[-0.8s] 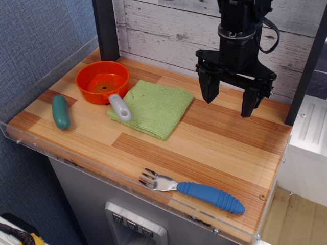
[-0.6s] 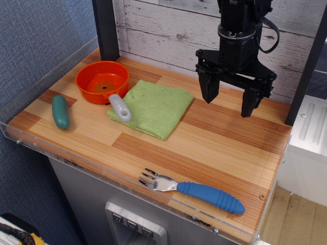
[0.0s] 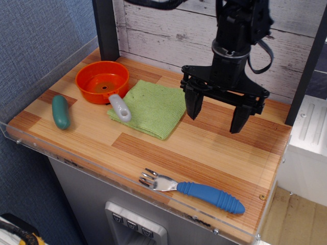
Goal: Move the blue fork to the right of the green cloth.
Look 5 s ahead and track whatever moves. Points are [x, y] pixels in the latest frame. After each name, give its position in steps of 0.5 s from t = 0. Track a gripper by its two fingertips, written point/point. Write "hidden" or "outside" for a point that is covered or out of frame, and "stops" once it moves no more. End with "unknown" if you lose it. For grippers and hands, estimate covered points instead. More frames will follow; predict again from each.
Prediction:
blue-handled fork: [193, 191] [193, 191] [193, 191] [193, 191] [193, 191] [193, 191] [194, 189] [191, 186] [201, 168] [213, 150] [226, 134]
black robot gripper: [193, 119]/[234, 133] [168, 139]/[213, 139] [178, 184]/[216, 161] [194, 199]/[224, 167] [200, 210]/[225, 180] [204, 212]/[226, 182] [208, 211]/[222, 189] [206, 208]/[217, 190] [210, 190]/[226, 174] [213, 170]/[233, 162] [214, 153]/[237, 155]

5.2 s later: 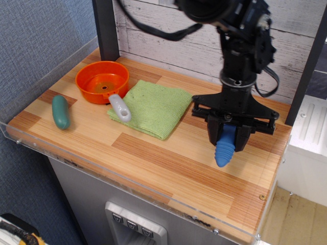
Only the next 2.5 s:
blue-handled fork: [230, 128] [243, 131] [244, 132] stops
black robot gripper: [215, 145]/[238, 152] [226, 145]/[247, 155] [227, 145]/[248, 154] [222, 144]/[251, 154] [217, 129]/[254, 143] [204, 115]/[239, 133]

